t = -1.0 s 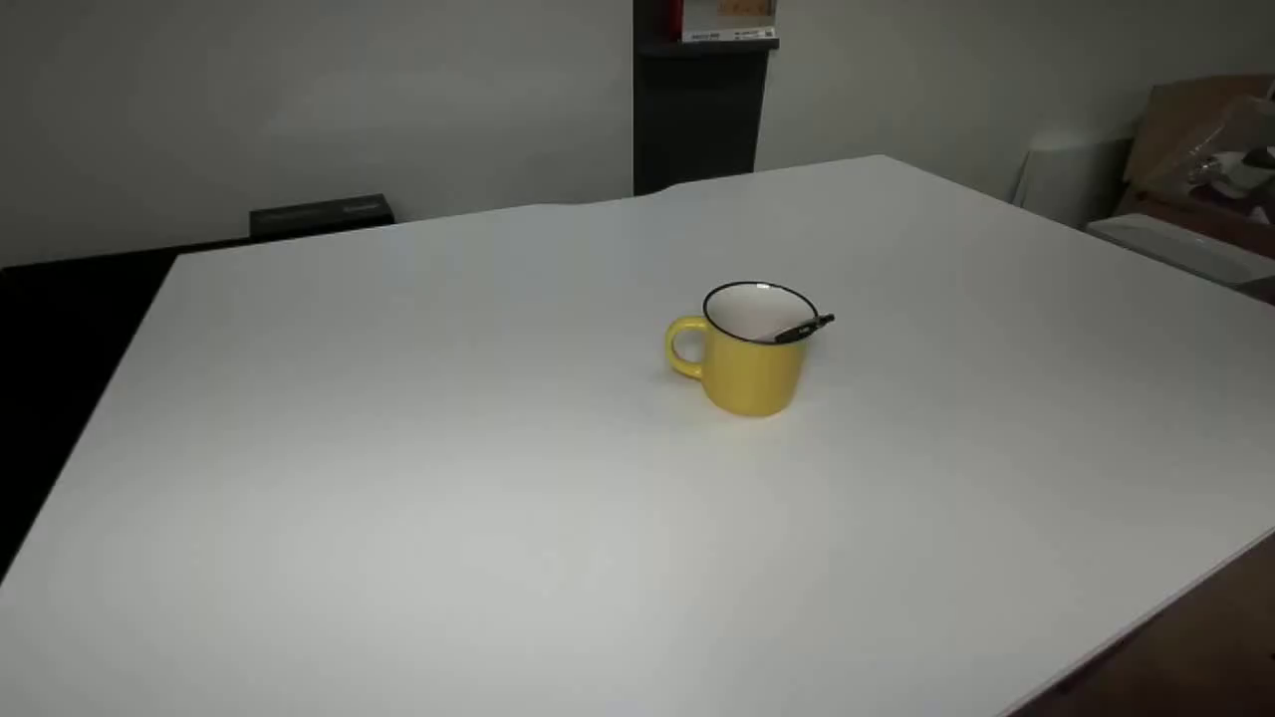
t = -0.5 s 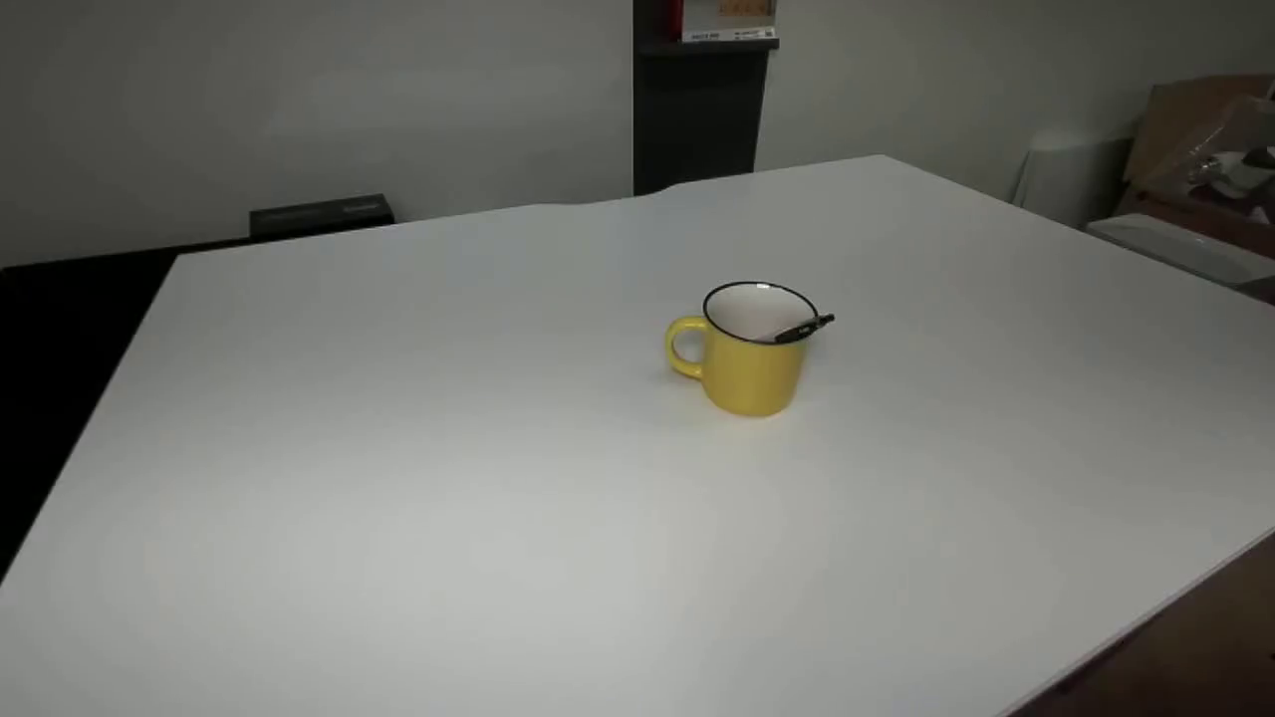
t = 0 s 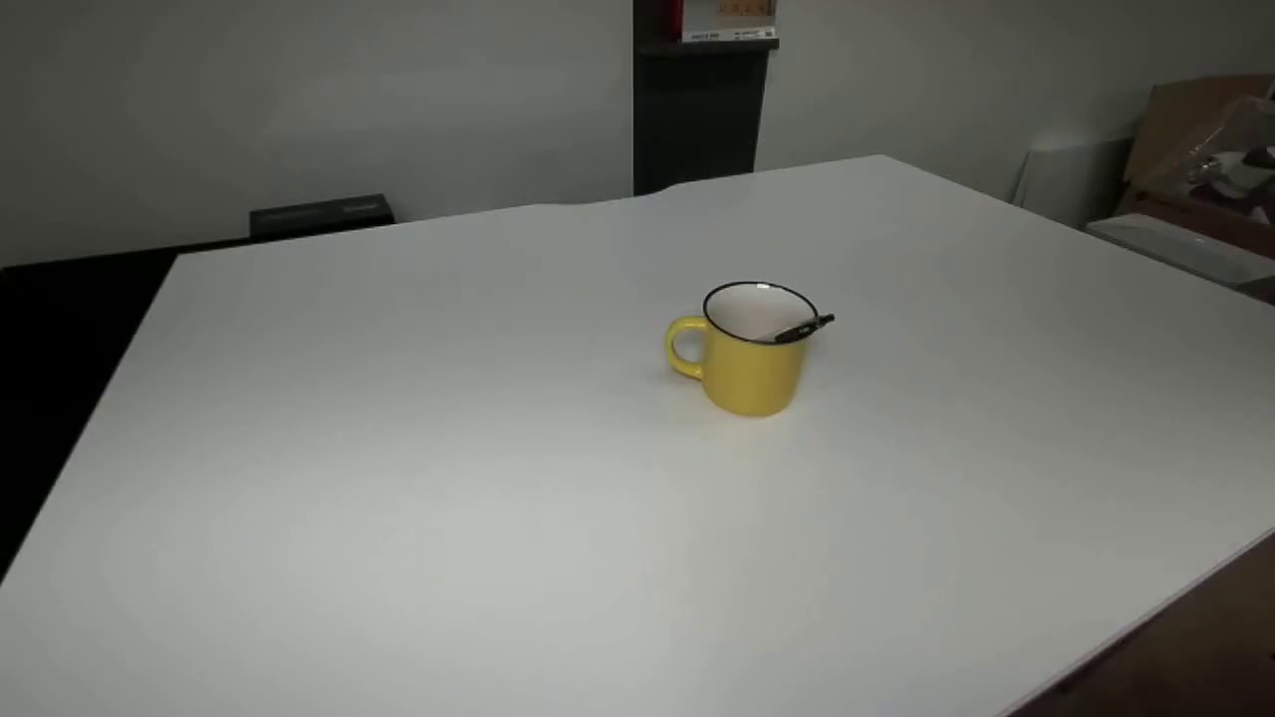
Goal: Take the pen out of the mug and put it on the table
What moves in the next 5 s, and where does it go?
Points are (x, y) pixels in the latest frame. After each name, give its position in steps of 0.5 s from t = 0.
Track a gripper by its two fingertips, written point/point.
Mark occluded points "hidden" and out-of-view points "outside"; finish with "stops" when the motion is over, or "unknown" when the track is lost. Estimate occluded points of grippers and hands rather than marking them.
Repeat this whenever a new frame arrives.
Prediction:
black and silver pen: (775, 343) (775, 343) (775, 343) (775, 343) (775, 343) (775, 343) (775, 343) (775, 343) (775, 343) (774, 338) (787, 307)
gripper: outside outside (864, 54)/(793, 88) (835, 104)/(767, 139) (828, 146)/(765, 188) (825, 247)/(768, 297) (842, 296)/(787, 349) (851, 300)/(796, 350) (836, 318)/(800, 351) (815, 325)/(804, 334) (822, 298)/(811, 307)

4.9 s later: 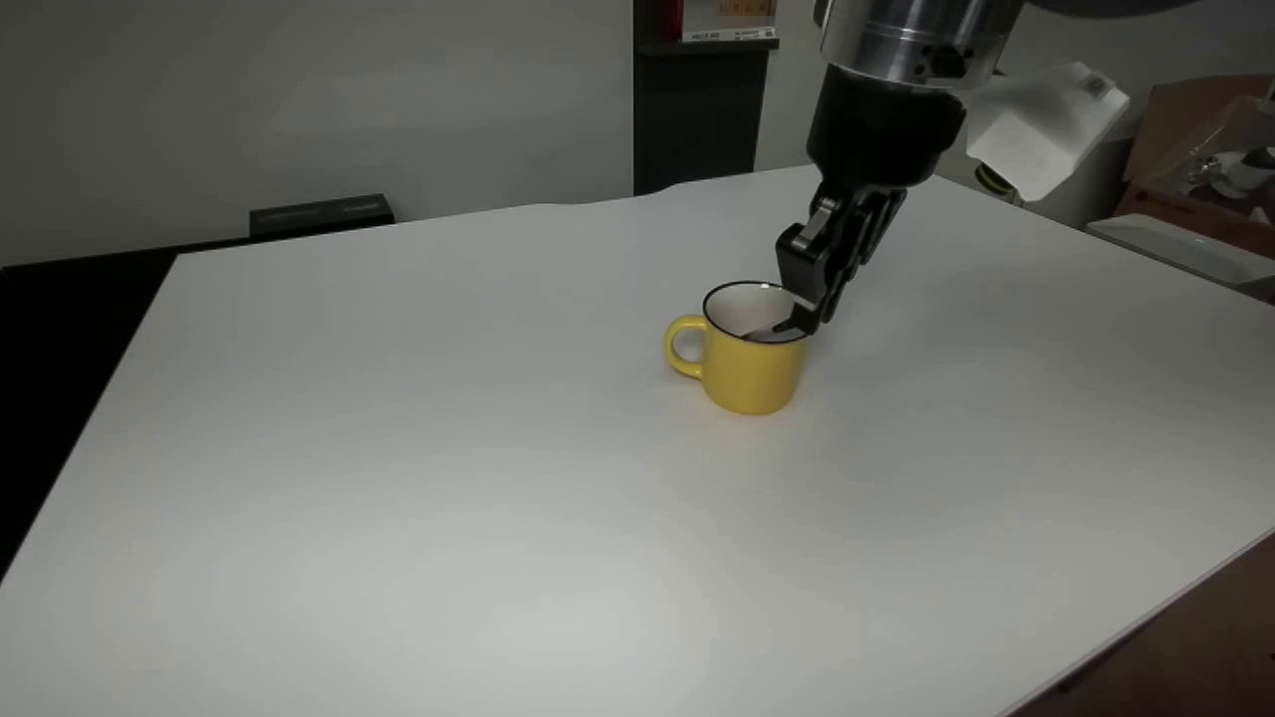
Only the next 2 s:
black and silver pen: (773, 329) (837, 239) (912, 136) (907, 129) (848, 209)
gripper: (815, 315)/(804, 325) (891, 213)/(879, 220) (1004, 64)/(992, 71) (971, 104)/(958, 114) (899, 202)/(887, 209)

